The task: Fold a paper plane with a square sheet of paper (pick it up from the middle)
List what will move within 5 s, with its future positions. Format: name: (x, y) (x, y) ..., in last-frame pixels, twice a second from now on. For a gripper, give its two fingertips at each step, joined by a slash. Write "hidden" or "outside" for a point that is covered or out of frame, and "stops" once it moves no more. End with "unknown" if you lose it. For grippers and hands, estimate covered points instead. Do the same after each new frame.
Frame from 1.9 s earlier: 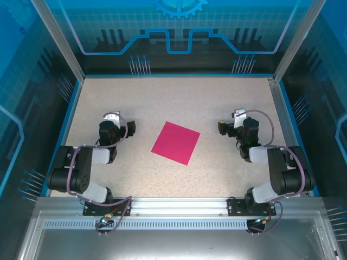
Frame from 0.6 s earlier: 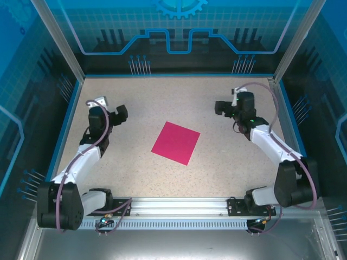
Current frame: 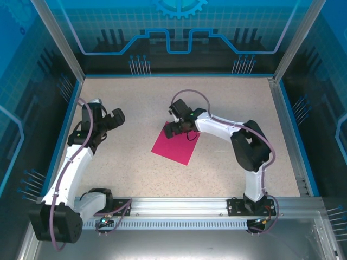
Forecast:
pink square paper sheet: (176, 142) (176, 142) (187, 145) (197, 147) (204, 148) (204, 148) (204, 148) (197, 146) (180, 142) (181, 146) (184, 147)
robot's left gripper: (100, 122)/(118, 114) (103, 125)/(121, 117) (103, 125)/(122, 117) (105, 126)/(123, 118) (105, 126)/(123, 119) (106, 127)/(124, 119) (107, 127)/(125, 119) (129, 134)/(143, 125) (156, 140)/(165, 134) (162, 144)/(170, 139) (162, 144)/(170, 139)
robot's right gripper: (169, 132)/(185, 126) (164, 138)/(179, 133) (192, 143)/(210, 142) (197, 144)/(216, 144) (195, 147)/(213, 148) (196, 148)/(213, 149) (198, 147)/(213, 148) (189, 146)/(193, 147) (174, 138)/(177, 139) (181, 146)/(186, 147) (183, 145)/(192, 147)

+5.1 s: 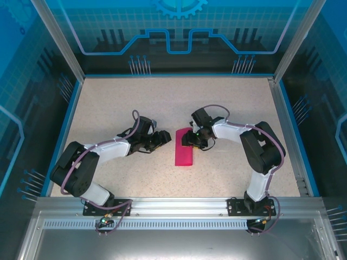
robot's left gripper: (162, 144)/(170, 139) (165, 144)/(172, 140) (165, 145)/(172, 140) (165, 144)/(171, 140) (167, 144)/(173, 140) (171, 145)/(175, 142) (172, 145)/(176, 142) (177, 144)/(177, 144) (177, 146)/(177, 146) stops

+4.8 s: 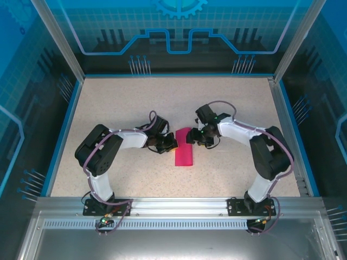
robot's right gripper: (189, 143)/(198, 145) (182, 146)/(186, 146) (188, 149)/(191, 149) (194, 146)/(197, 146) (185, 143)/(185, 143) (192, 139)/(193, 139) (186, 135)/(187, 135) (192, 133)/(192, 133) (197, 123)/(197, 123) (190, 147)/(190, 148) (190, 154)/(190, 154)

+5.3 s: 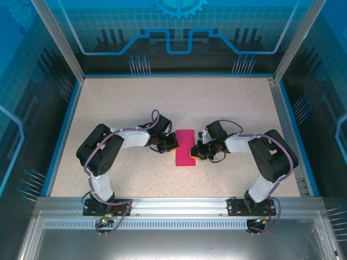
pink square paper sheet: (185, 148) (185, 148) (185, 148) (185, 148) (185, 148) (183, 147) (175, 142) (174, 142) (177, 143) (181, 144) (182, 144)
robot's left gripper: (177, 148)/(177, 148) (177, 148)/(177, 148) (177, 148)/(177, 148) (177, 148)/(177, 148) (177, 148)/(177, 148) (177, 141)/(180, 140) (165, 146)/(168, 144) (163, 147)/(165, 146) (166, 148)/(168, 146) (179, 153)/(180, 153) (183, 153)/(183, 153)
robot's right gripper: (190, 156)/(191, 156) (194, 163)/(194, 163) (188, 155)/(189, 155) (189, 163)/(190, 163) (195, 165)/(196, 166) (191, 161)/(192, 161) (180, 156)/(181, 156) (171, 138)/(172, 138) (178, 137)/(178, 137) (185, 136)/(186, 136) (187, 147)/(187, 147)

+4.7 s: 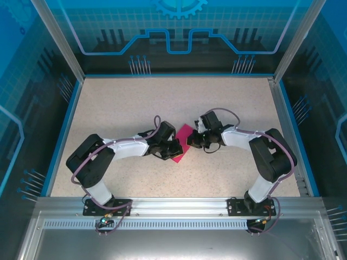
robot's left gripper: (181, 154)/(182, 153) (183, 154)/(183, 154) (183, 154)/(183, 154) (183, 155)/(183, 155) (182, 155)/(182, 155) (182, 155)/(182, 155) (182, 155)/(182, 155) (182, 155)/(182, 155) (189, 147)/(189, 147) (187, 150)/(188, 150) (184, 153)/(185, 153)
robot's right gripper: (187, 144)/(187, 144) (187, 148)/(187, 148) (186, 147)/(186, 147) (186, 148)/(186, 148) (190, 144)/(190, 144) (197, 133)/(197, 133) (194, 130)/(194, 130) (190, 142)/(190, 142) stops

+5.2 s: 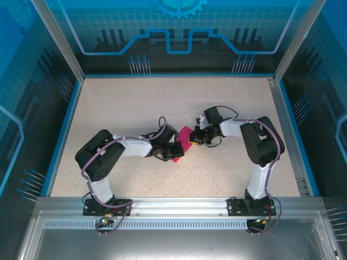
pink square paper sheet: (181, 144) (181, 144) (181, 144) (181, 144) (181, 144) (177, 146) (171, 149) stops
robot's left gripper: (182, 155)/(183, 155) (177, 160)/(177, 160) (171, 164)/(172, 164) (156, 141)/(162, 138) (144, 141)/(156, 134) (141, 142)/(154, 134) (139, 148)/(154, 138) (137, 151)/(151, 139) (140, 152)/(154, 141) (146, 153)/(159, 143) (152, 155)/(163, 147)
robot's right gripper: (190, 142)/(190, 142) (190, 142)/(190, 142) (189, 141)/(190, 142) (184, 133)/(190, 134) (182, 138)/(188, 139) (172, 141)/(177, 140) (171, 137)/(178, 136) stops

